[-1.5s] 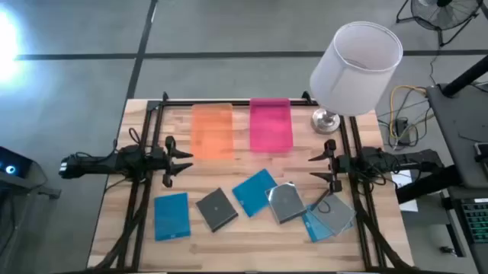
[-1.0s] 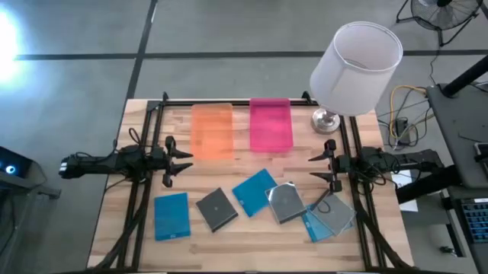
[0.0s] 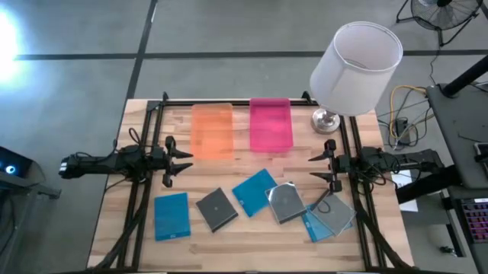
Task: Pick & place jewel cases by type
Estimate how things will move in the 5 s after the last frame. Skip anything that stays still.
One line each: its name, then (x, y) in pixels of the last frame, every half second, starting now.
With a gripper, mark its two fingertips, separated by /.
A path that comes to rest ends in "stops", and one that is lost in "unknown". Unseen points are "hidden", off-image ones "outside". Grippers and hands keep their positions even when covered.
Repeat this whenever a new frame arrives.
robot's left gripper: (193, 157)/(192, 164) (193, 157)/(192, 164) (189, 153)/(187, 156) (183, 138)/(180, 138) (200, 166)/(199, 167) (225, 198)/(227, 203) (254, 211)/(255, 217) (264, 216)/(265, 223) (274, 204)/(275, 210) (269, 202)/(270, 208) (266, 213)/(267, 219)
robot's right gripper: (310, 172)/(308, 161) (314, 153)/(310, 151) (314, 141)/(310, 143) (308, 182)/(315, 183) (301, 194)/(307, 192) (306, 198)/(310, 195) (300, 201)/(304, 197) (294, 204)/(298, 200) (289, 200)/(293, 198) (286, 197)/(290, 196) (287, 197)/(290, 196)

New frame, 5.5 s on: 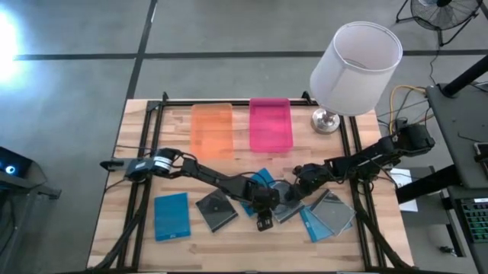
gray jewel case with clear lid: (284, 202) (280, 194) (280, 149) (277, 136) (273, 134) (269, 132) stops
robot's left gripper: (272, 212)/(273, 217) (262, 200)/(264, 207) (227, 177)/(231, 181) (204, 156)/(208, 160) (194, 153)/(197, 157) (193, 151)/(196, 156) (193, 150)/(195, 154) (203, 170)/(205, 175) (227, 186)/(230, 189) (281, 187)/(283, 190) (305, 201)/(307, 204)
robot's right gripper: (286, 199)/(290, 197) (285, 194)/(285, 194) (284, 149)/(284, 149) (283, 132)/(283, 132) (265, 122)/(266, 124) (266, 121)/(268, 126) (258, 165)/(269, 165) (321, 203)/(328, 194) (353, 223)/(359, 214) (341, 236)/(350, 231) (359, 253)/(365, 243)

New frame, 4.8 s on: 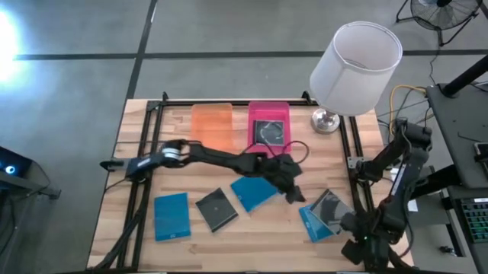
blue disc case: (255, 188) (255, 188) (255, 188) (255, 188) (256, 187) (256, 183) (256, 180) (234, 151) (212, 126) (210, 135) (213, 137)
robot's left gripper: (304, 198)/(306, 201) (283, 187)/(285, 192) (229, 184)/(233, 186) (234, 174)/(237, 177) (237, 190)/(239, 193) (239, 199)/(241, 202) (235, 194)/(238, 198) (205, 168)/(208, 170) (182, 158)/(185, 161) (166, 185)/(168, 189) (152, 224)/(154, 229)
robot's right gripper: (358, 254)/(364, 244) (329, 235)/(335, 225) (280, 203)/(286, 198) (266, 203)/(275, 203) (261, 194)/(270, 195) (248, 188)/(256, 187) (257, 186)/(257, 186) (227, 149)/(227, 149) (207, 132)/(207, 132) (211, 147)/(221, 140) (222, 170)/(226, 155)

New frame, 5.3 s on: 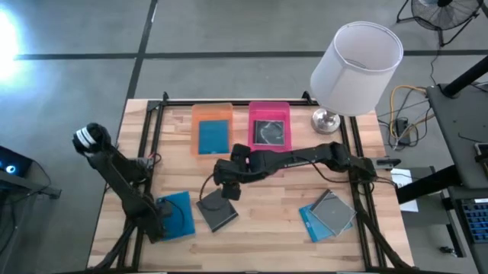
blue disc case: (175, 216) (188, 209) (192, 205) (195, 201) (198, 188) (204, 145) (213, 132) stops
dark gray jewel case: (217, 210) (223, 206) (229, 208) (234, 211) (238, 212) (238, 212) (238, 212) (238, 212) (238, 212) (239, 215) (235, 218)
robot's left gripper: (154, 224)/(156, 229) (172, 219)/(175, 224) (177, 217)/(179, 221) (186, 215)/(189, 219) (183, 207)/(186, 212) (171, 193)/(175, 196) (175, 174)/(178, 176) (201, 195)/(202, 197) (220, 196)/(221, 199) (221, 213)/(223, 217) (222, 233)/(223, 237)
robot's right gripper: (227, 180)/(231, 166) (203, 194)/(210, 187) (200, 201)/(208, 195) (195, 219)/(201, 214) (204, 199)/(205, 198) (213, 128)/(214, 128) (215, 134)/(222, 134) (253, 181)/(263, 173) (264, 223)/(275, 221) (251, 230)/(260, 233) (241, 222)/(250, 222)

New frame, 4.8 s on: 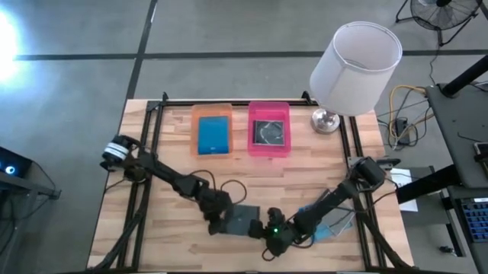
dark gray jewel case: (241, 220) (230, 217) (235, 217) (264, 219) (281, 219) (280, 218) (271, 211) (263, 199) (263, 198) (262, 197) (266, 199)
robot's left gripper: (225, 229)/(225, 232) (221, 233)/(221, 237) (221, 232)/(220, 236) (233, 221)/(233, 226) (244, 236)/(245, 241) (269, 246)/(270, 251) (260, 224)/(263, 228) (243, 205)/(246, 208) (245, 198)/(248, 199) (244, 198)/(250, 199) (248, 200)/(254, 202)
robot's right gripper: (247, 223)/(256, 226) (238, 214)/(245, 211) (237, 217)/(244, 212) (231, 218)/(236, 212) (277, 214)/(284, 206) (292, 202)/(299, 195) (285, 222)/(289, 214) (276, 211)/(283, 206) (271, 205)/(279, 204) (269, 203)/(277, 202) (272, 207)/(280, 206)

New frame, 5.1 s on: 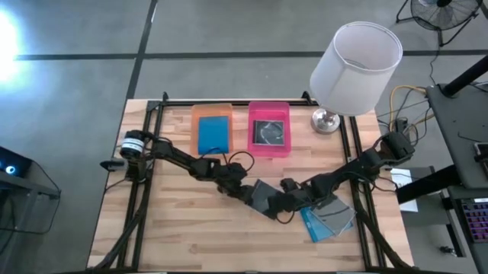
dark gray jewel case: (267, 199) (265, 204) (269, 208) (264, 206) (268, 207) (273, 209) (276, 211) (278, 211) (280, 211) (287, 213) (281, 213)
robot's left gripper: (249, 200)/(255, 202) (253, 207)/(257, 209) (260, 214)/(262, 216) (273, 213)/(274, 215) (274, 211)/(275, 214) (275, 207)/(277, 210) (249, 203)/(253, 209) (257, 214)/(261, 218) (264, 214)/(268, 218) (277, 214)/(279, 216) (283, 216)/(284, 217)
robot's right gripper: (273, 209)/(281, 208) (275, 216)/(283, 213) (274, 216)/(281, 213) (269, 216)/(275, 213) (273, 221)/(280, 218) (284, 218)/(292, 215) (283, 225)/(291, 222) (286, 228)/(294, 227) stops

